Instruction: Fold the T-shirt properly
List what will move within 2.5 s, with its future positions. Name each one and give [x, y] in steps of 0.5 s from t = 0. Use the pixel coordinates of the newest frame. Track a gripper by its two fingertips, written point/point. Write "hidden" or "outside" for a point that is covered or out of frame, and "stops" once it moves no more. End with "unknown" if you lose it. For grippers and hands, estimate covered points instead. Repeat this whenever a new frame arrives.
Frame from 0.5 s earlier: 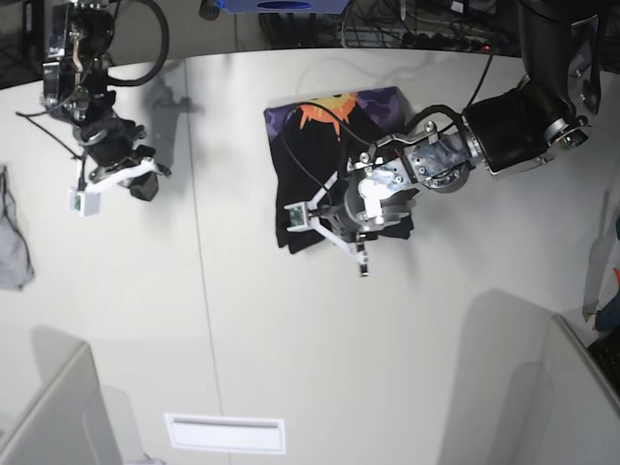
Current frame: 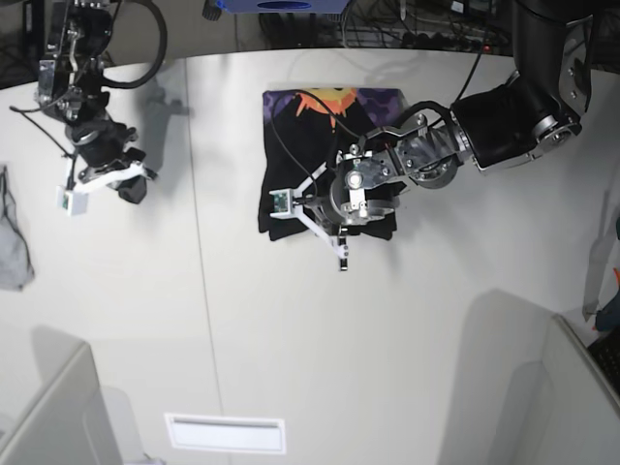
robot's left gripper: [323, 216]/[323, 208] [319, 276]/[315, 224] [431, 295]/[431, 295] [504, 109]/[504, 109] outside outside
robot's right gripper: [132, 205]/[132, 205] [134, 206]/[134, 206] [113, 176]/[113, 176] [124, 58]/[124, 58] outside outside

